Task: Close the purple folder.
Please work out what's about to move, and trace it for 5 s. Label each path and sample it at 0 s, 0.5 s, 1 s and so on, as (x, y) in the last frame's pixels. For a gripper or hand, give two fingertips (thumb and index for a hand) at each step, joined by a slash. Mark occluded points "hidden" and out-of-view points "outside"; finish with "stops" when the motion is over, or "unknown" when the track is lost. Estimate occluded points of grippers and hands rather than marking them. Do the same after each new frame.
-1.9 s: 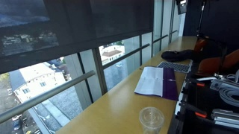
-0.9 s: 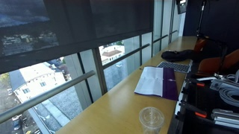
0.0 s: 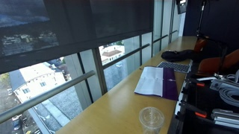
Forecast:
human hand: outside outside outside outside (236, 38)/(235, 44) (233, 42)/(231, 47) (229, 45)/(226, 50) (225, 47)/(223, 52) (221, 50)/(219, 55) (220, 51)/(217, 56) (219, 51)/(217, 56)
gripper: (181, 13)/(183, 13) (181, 13)/(183, 13) (175, 18)/(175, 20) (164, 31)/(163, 35) (161, 40)/(161, 43) (161, 51)/(160, 54) (161, 57)/(160, 60) (159, 59)/(159, 62) (154, 63)/(154, 65) (153, 65)/(153, 67) (154, 65)/(154, 68)

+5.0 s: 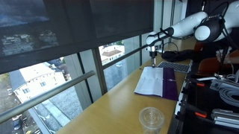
purple folder: (157, 82) (157, 82) (157, 82) (157, 83) (157, 84) (158, 85) (158, 85) (158, 85) (158, 85) (158, 87) (159, 88)
gripper: (154, 65)/(154, 68) (155, 66)/(155, 68) (155, 67)/(155, 68) (154, 67)/(154, 68) (153, 67)/(153, 67) (155, 65)/(155, 66) (156, 67)/(156, 67) (156, 69)/(156, 69) (155, 69)/(155, 70) stops

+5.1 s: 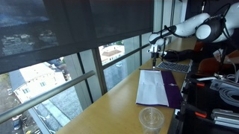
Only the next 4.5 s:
purple folder: (159, 88) (158, 84) (153, 71) (152, 68) (149, 70) (147, 73) (144, 77) stops
human hand: (216, 51)/(214, 55) (218, 44)/(216, 48) (222, 34)/(219, 39) (230, 35)/(228, 40) outside outside outside outside outside outside
gripper: (154, 71)/(154, 71) (154, 64)/(154, 64) (153, 51)/(153, 51) (150, 49)/(150, 49) (145, 56)/(145, 56) (143, 62)/(143, 62) (136, 64)/(139, 64) (127, 49)/(130, 50) (120, 34)/(120, 36) (125, 23)/(122, 27)

